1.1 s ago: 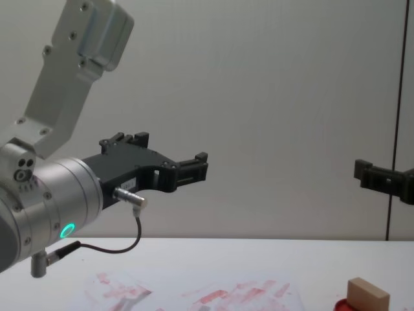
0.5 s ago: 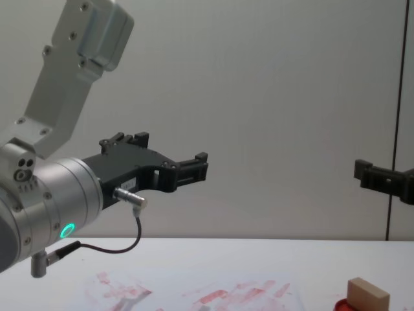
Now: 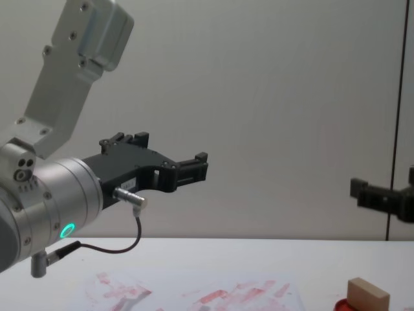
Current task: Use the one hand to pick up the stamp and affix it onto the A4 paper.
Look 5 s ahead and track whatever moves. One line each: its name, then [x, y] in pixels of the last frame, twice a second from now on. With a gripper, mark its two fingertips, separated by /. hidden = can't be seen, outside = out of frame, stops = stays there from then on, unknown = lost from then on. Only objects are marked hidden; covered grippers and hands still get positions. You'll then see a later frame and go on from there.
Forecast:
wooden block stamp: [368, 298] [368, 298] [368, 298] [368, 298] [366, 295] [354, 281] [317, 271] [295, 291] [292, 301] [292, 307] [300, 295]
robot's right gripper: [351, 188]/[406, 175] [347, 241]/[397, 222] [340, 280]/[387, 258] [340, 301]/[377, 282] [350, 299]/[366, 291] [345, 283]/[355, 278] [303, 266]/[313, 260] [280, 291]/[290, 284] outside/[287, 306] outside [281, 294]/[290, 288]

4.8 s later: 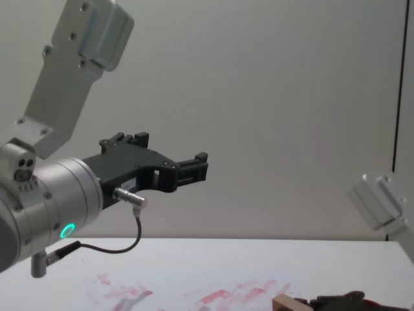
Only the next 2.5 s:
wooden block stamp: [292, 310] [310, 272] [332, 259] [357, 284] [365, 297] [366, 299]
robot's right gripper: outside/[289, 309] [292, 255]/[302, 250] [319, 253]/[329, 248] [344, 284]/[354, 279] [349, 301]/[366, 291] [335, 282]/[373, 264]

